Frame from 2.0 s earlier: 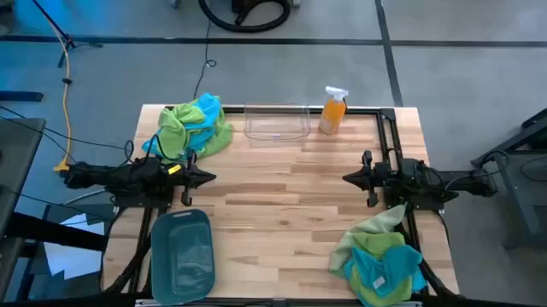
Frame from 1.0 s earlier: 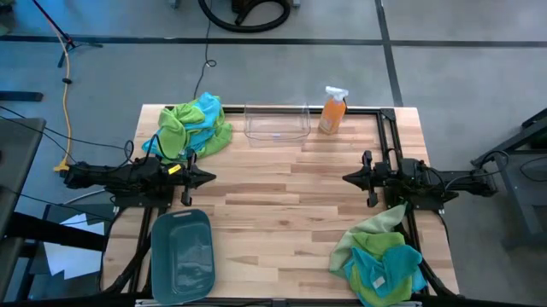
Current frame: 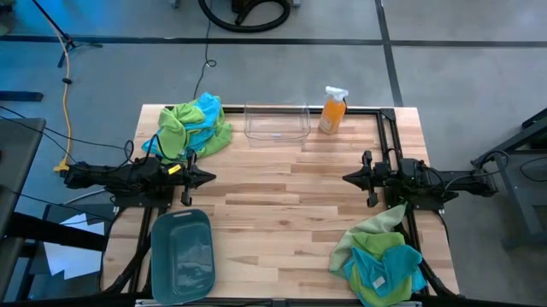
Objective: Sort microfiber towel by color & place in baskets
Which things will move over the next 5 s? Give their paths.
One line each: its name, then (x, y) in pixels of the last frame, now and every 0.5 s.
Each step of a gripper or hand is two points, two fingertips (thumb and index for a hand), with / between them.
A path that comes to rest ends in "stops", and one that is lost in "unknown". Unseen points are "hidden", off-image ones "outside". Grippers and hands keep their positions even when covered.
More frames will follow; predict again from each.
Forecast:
robot's left gripper: (216, 178)/(216, 178) (216, 178)/(216, 178) (216, 178)/(216, 178) (216, 178)/(216, 178) (216, 178)/(216, 178) (216, 178)/(216, 178) (215, 175)/(215, 175) (199, 152)/(199, 152) (225, 151)/(228, 158) (231, 155)/(235, 164) (242, 157)/(245, 168)
robot's right gripper: (342, 178)/(342, 178) (342, 178)/(342, 178) (342, 178)/(342, 178) (345, 173)/(345, 173) (362, 136)/(362, 136) (317, 126)/(318, 126) (310, 132)/(315, 128) (324, 159)/(331, 152) (328, 177)/(333, 169) (351, 242)/(356, 236) (354, 258)/(361, 250)

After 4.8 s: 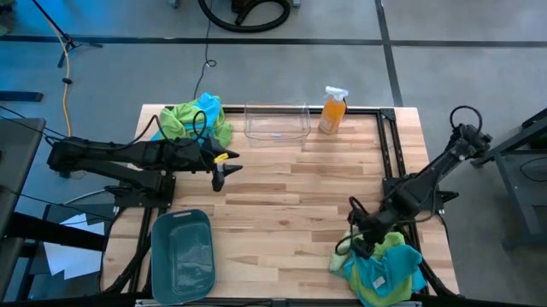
teal microfiber towel: (385, 269) (385, 269) (385, 269) (384, 269) (358, 252) (287, 183) (272, 181) (274, 177) (274, 175) (250, 164) (225, 147)
robot's left gripper: (240, 156)/(242, 167) (243, 157)/(246, 168) (243, 157)/(246, 167) (243, 155)/(246, 166) (248, 143)/(250, 155) (247, 136)/(248, 151) (264, 145)/(262, 161) (275, 162)/(271, 177) (282, 167)/(281, 174) (265, 163)/(265, 163) (233, 144)/(233, 144)
robot's right gripper: (357, 256)/(363, 248) (351, 255)/(357, 246) (358, 258)/(363, 251) (359, 257)/(359, 256) (332, 229)/(332, 229) (288, 167)/(288, 167) (268, 152)/(268, 152) (265, 148)/(265, 148) (265, 147)/(265, 147) (275, 144)/(275, 136) (302, 138)/(307, 123)

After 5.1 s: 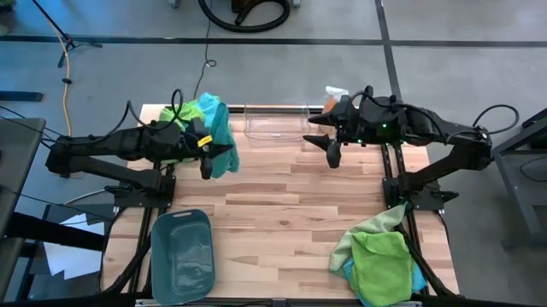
teal microfiber towel: (221, 143) (250, 119) (271, 88) (268, 104) (266, 119) (264, 129) (265, 130) (268, 130) (269, 128) stops
robot's left gripper: (232, 145)/(232, 145) (257, 111)/(257, 111) (283, 84)/(283, 84) (286, 111)/(286, 111) (278, 123)/(278, 123) (272, 127)/(274, 127) (273, 125)/(280, 128) (269, 113)/(277, 118) (266, 106)/(274, 111) (260, 93)/(269, 96) (266, 94)/(266, 103)
robot's right gripper: (304, 136)/(309, 121) (307, 119)/(316, 105) (314, 99)/(324, 86) (321, 84)/(333, 73) stops

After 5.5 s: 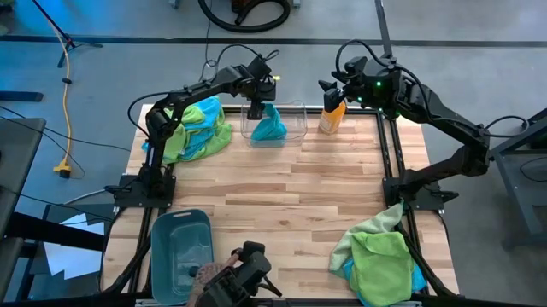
human hand: (231, 275)/(238, 254) (233, 279)/(240, 260) (234, 282)/(242, 264) outside outside outside outside outside outside outside outside
robot's left gripper: (266, 97)/(265, 106) (265, 103)/(265, 107) (273, 98)/(273, 98) (276, 123)/(276, 123) (266, 126)/(266, 126) (262, 126)/(264, 130) (263, 110)/(267, 119) (274, 94)/(277, 103) (272, 111)/(276, 122) (245, 128)/(248, 139) (240, 132)/(242, 144)
robot's right gripper: (319, 82)/(331, 74) (320, 82)/(331, 75) (320, 82)/(331, 75) (320, 83)/(331, 75) (320, 83)/(332, 75) (320, 83)/(332, 75) (321, 81)/(334, 73) (323, 91)/(334, 81) (323, 114)/(330, 101) (299, 126)/(303, 114) (320, 200)/(327, 191)

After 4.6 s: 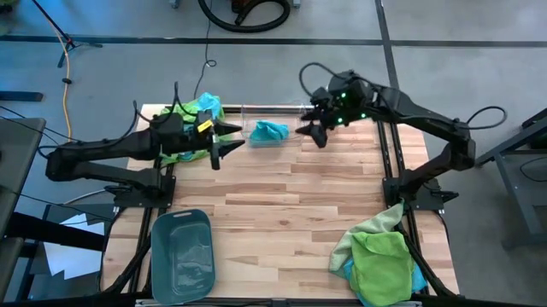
green microfiber towel: (381, 268) (381, 268) (381, 268) (381, 268) (381, 269) (364, 258) (299, 205) (281, 176) (277, 172) (274, 168) (270, 161)
robot's left gripper: (242, 129)/(245, 141) (240, 130)/(242, 143) (239, 125)/(241, 137) (239, 123)/(241, 136) (238, 121)/(240, 133) (239, 124)/(240, 136) (249, 131)/(246, 145) (277, 145)/(272, 160) (284, 157)/(278, 171) (288, 171)/(282, 185) (291, 175)/(291, 176)
robot's right gripper: (296, 134)/(300, 123) (332, 212)/(340, 203) (355, 251)/(368, 244) (356, 246)/(368, 240) (363, 250)/(363, 249) (347, 235)/(347, 235) (306, 182)/(306, 182) (284, 163)/(284, 163) (279, 153)/(279, 153) (288, 133)/(288, 133) (288, 134)/(288, 134)

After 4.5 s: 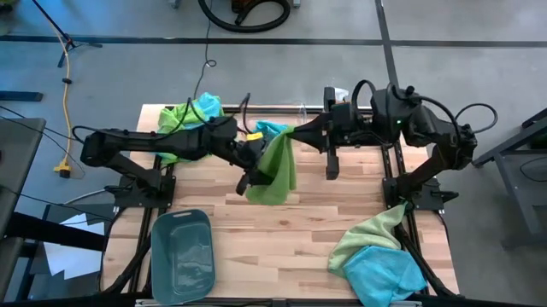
green microfiber towel: (274, 168) (270, 161) (265, 154) (234, 155) (196, 207) (184, 236) (178, 246) (178, 255) (183, 251) (158, 254) (169, 259)
robot's left gripper: (288, 171)/(282, 185) (291, 175)/(291, 176) (275, 163)/(275, 164) (233, 175)/(233, 175) (185, 234)/(185, 234) (168, 257)/(168, 257) (152, 268)/(152, 268) (148, 270)/(148, 270) (167, 252)/(167, 252) (130, 258)/(130, 258) (156, 263)/(156, 263)
robot's right gripper: (288, 133)/(288, 133) (288, 134)/(288, 134) (306, 139)/(308, 121) (324, 133)/(332, 113) (318, 129)/(328, 110) (315, 133)/(324, 114) stops

